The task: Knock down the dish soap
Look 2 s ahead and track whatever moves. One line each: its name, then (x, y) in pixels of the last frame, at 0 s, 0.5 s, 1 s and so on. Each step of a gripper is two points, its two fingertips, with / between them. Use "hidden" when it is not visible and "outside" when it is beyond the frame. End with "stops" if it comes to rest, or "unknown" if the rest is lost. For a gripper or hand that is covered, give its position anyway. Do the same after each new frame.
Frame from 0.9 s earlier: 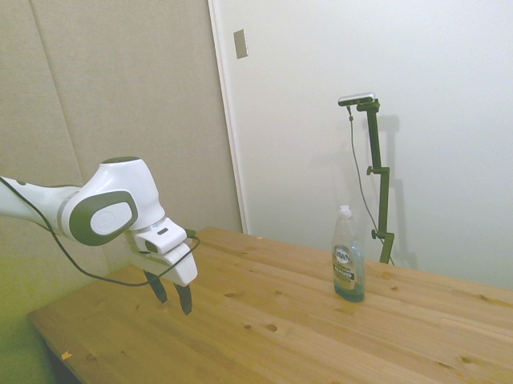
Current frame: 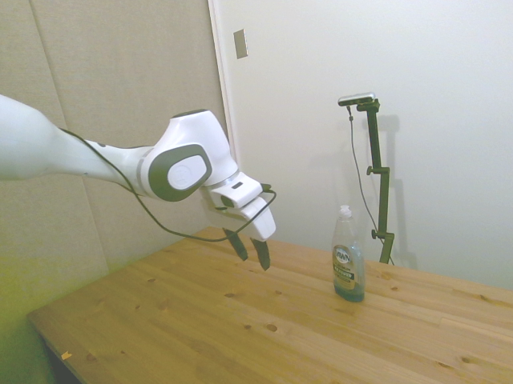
clear dish soap bottle: (348, 258) (348, 258) (348, 258) (348, 258) (358, 252)
gripper: (266, 265)/(244, 255) (302, 260)/(291, 255) (319, 253)/(317, 252) (345, 250)/(345, 250) (357, 243)/(357, 243)

